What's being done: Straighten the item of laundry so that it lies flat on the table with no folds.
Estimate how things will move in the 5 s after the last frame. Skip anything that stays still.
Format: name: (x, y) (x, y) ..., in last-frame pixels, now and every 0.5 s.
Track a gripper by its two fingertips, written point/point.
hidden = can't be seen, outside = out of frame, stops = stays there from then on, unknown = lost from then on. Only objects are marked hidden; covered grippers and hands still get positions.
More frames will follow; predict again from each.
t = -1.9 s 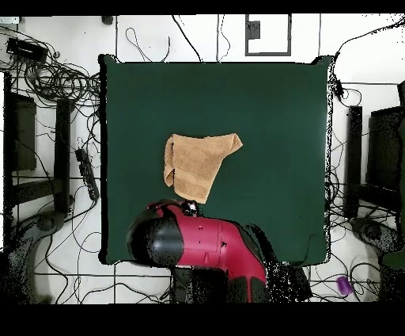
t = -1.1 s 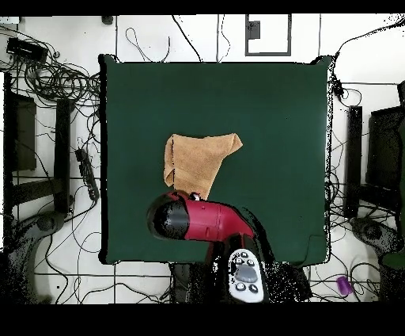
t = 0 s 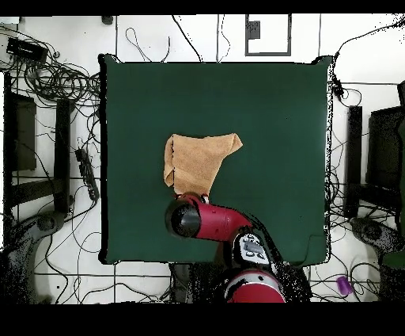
gripper: (190, 196)/(202, 196) (190, 197)/(202, 197) (190, 196)/(202, 196) (189, 196)/(201, 197) (189, 193)/(201, 194) (190, 187)/(202, 188) stops

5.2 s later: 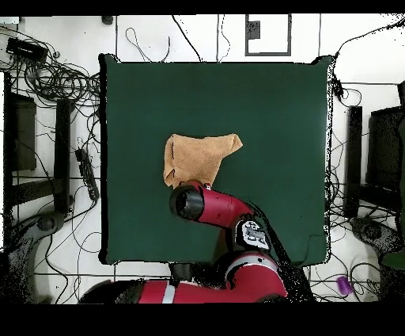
tan towel: (196, 162) (196, 162) (196, 162) (196, 162) (195, 161) (195, 161) (195, 161) (197, 163) (201, 170) (209, 178) (214, 185)
gripper: (192, 185)/(203, 186) (192, 184)/(203, 185) (192, 184)/(203, 185) (193, 184)/(198, 185) (194, 184)/(194, 184) (194, 184)/(194, 184) (194, 184)/(194, 184) (196, 186)/(196, 186) (206, 196)/(206, 196) (220, 209)/(220, 209) (229, 220)/(229, 220)

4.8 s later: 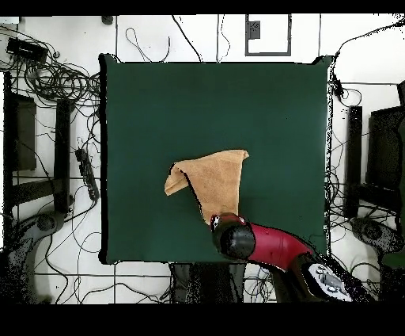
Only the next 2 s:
tan towel: (213, 183) (216, 187) (218, 187) (219, 187) (221, 189)
gripper: (226, 217)/(226, 217) (234, 222)/(234, 222) (239, 222)/(239, 222) (242, 222)/(242, 222) (245, 223)/(245, 223)

